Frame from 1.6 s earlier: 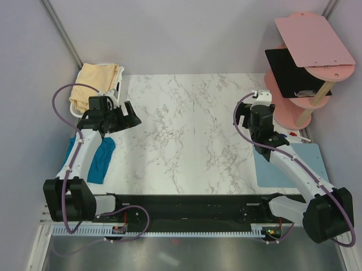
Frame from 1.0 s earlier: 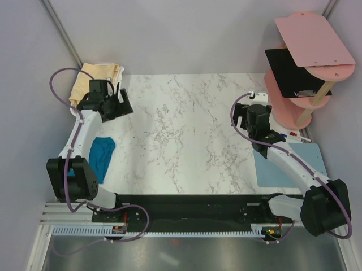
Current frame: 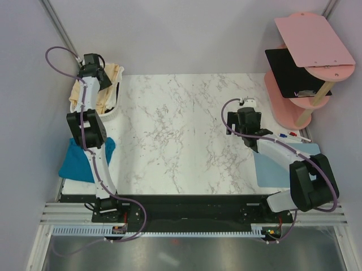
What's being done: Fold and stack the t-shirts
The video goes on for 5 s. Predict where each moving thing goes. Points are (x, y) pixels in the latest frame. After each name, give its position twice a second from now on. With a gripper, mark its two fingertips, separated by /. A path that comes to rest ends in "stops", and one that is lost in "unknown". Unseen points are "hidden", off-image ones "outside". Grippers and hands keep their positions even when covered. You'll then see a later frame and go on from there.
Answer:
pale yellow t-shirt: (95, 88) (97, 88) (100, 88) (190, 88) (205, 115) (196, 132) (196, 132) (196, 132) (199, 131) (194, 130) (193, 129)
robot's left gripper: (99, 91)/(108, 87) (101, 88)/(101, 88) (93, 60)/(93, 60) (185, 56)/(185, 56) (168, 88)/(168, 88) (143, 132)/(159, 123) (178, 148)/(195, 150) (194, 147)/(195, 148) (183, 127)/(183, 127) (160, 108)/(160, 108) (144, 106)/(144, 106)
robot's right gripper: (231, 127)/(249, 127) (228, 127)/(246, 127) (228, 127)/(246, 127) (235, 124)/(254, 126) (238, 123)/(257, 125) (232, 128)/(251, 129) (231, 133)/(249, 134) (231, 133)/(250, 134) (231, 133)/(249, 134) (224, 130)/(239, 131) (221, 121)/(237, 121)

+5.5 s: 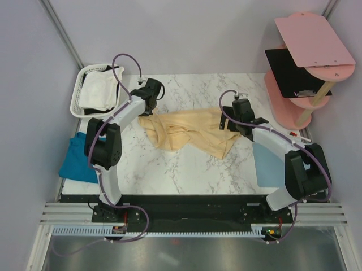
pale yellow t-shirt: (193, 128) (193, 128) (193, 128) (194, 129) (194, 131) (194, 132) (193, 132) (193, 132) (193, 132) (190, 123) (201, 139)
robot's left gripper: (139, 114)/(139, 114) (140, 115)/(140, 115) (140, 115)/(140, 115) (137, 115)/(137, 115) (125, 146)/(134, 145) (128, 143)/(145, 136) (134, 122)/(151, 118) (130, 125)/(146, 122) (137, 127)/(137, 127) (117, 90)/(117, 90) (80, 98)/(80, 98)
robot's right gripper: (222, 124)/(238, 126) (228, 132)/(237, 137) (227, 135)/(230, 137) (231, 126)/(231, 126) (234, 113)/(234, 113) (233, 114)/(233, 114) (233, 116)/(233, 116) (233, 118)/(233, 118) (232, 117)/(232, 117) (235, 87)/(235, 87) (290, 88)/(290, 88)

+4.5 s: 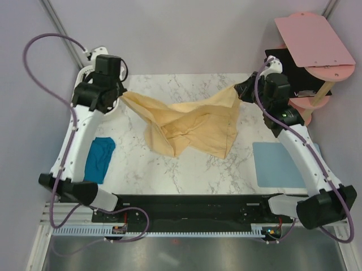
pale yellow t-shirt: (189, 122) (202, 141) (207, 158) (184, 162) (187, 143) (189, 142) (190, 141) (191, 144) (191, 148) stops
robot's left gripper: (114, 88)/(114, 88) (77, 99)/(77, 99) (54, 93)/(54, 93) (130, 87)/(130, 87) (128, 85)/(128, 85) (125, 87)/(125, 87) (121, 100)/(121, 100) (122, 115)/(122, 115) (113, 121)/(131, 118) (116, 118)/(134, 116) (131, 116)/(131, 116)
robot's right gripper: (237, 86)/(237, 86) (296, 90)/(296, 90) (328, 87)/(328, 87) (240, 89)/(240, 89) (228, 72)/(228, 72) (226, 68)/(226, 68) (228, 80)/(228, 80) (232, 100)/(232, 100) (232, 120)/(232, 120) (230, 141)/(235, 143) (240, 122)/(240, 122)

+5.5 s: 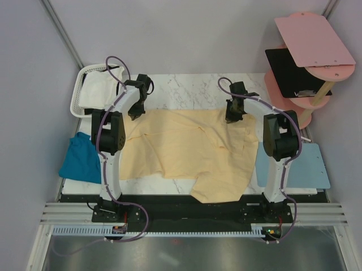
pale yellow t-shirt: (192, 150) (195, 144) (198, 137) (199, 136) (199, 135) (201, 129) stops
robot's left gripper: (133, 119)/(133, 119) (134, 118)/(134, 118) (133, 112)/(133, 112) (132, 112)/(132, 112) (140, 128)/(140, 128) (141, 116)/(141, 116) (127, 113)/(145, 110) (123, 146)/(142, 142) (126, 145)/(145, 140) stops
robot's right gripper: (228, 122)/(228, 122) (232, 112)/(232, 112) (234, 102)/(234, 102) (233, 100)/(233, 100) (234, 122)/(240, 122) (229, 132)/(244, 134) (229, 136)/(246, 140) (230, 165)/(240, 172) (229, 183)/(234, 190) (228, 180)/(232, 187) (230, 176)/(232, 181)

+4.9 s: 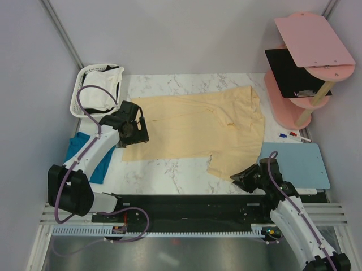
pale yellow t-shirt: (200, 129) (200, 129) (200, 129) (200, 129) (199, 129) (199, 128) (197, 125) (197, 121) (198, 118) (197, 116) (197, 115)
robot's left gripper: (126, 146)/(145, 141) (126, 146)/(145, 142) (125, 150)/(143, 146) (119, 153)/(135, 148) (125, 157)/(133, 153) (131, 152)/(131, 152) (136, 140)/(136, 140) (138, 135)/(138, 135) (135, 127)/(135, 127) (137, 127)/(137, 127) (135, 122)/(135, 122)
robot's right gripper: (230, 178)/(232, 182) (228, 175)/(231, 180) (229, 176)/(229, 176) (234, 168)/(234, 168) (231, 168)/(231, 168) (231, 165)/(231, 165) (231, 144)/(231, 144) (231, 121)/(231, 121) (234, 111)/(234, 111) (232, 102)/(232, 102) (233, 97)/(233, 97)

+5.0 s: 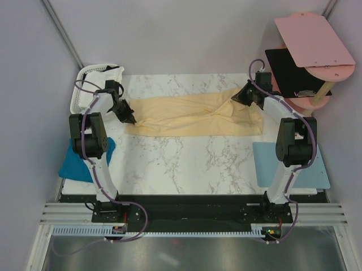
robot's left gripper: (136, 122)/(136, 122) (128, 123)/(140, 114) (125, 119)/(138, 108) (137, 124)/(152, 116) (135, 121)/(151, 114) (134, 121)/(150, 114) (133, 122)/(149, 116) (137, 122)/(148, 118) (140, 124)/(140, 124) (141, 113)/(141, 113) (130, 115)/(130, 115)
robot's right gripper: (233, 98)/(233, 98) (231, 95)/(231, 95) (229, 83)/(231, 85) (232, 91)/(236, 94) (227, 95)/(233, 99) (223, 103)/(224, 104) (207, 87)/(213, 91) (208, 100)/(215, 103) (215, 105)/(215, 105) (217, 109)/(217, 109) (233, 119)/(233, 119)

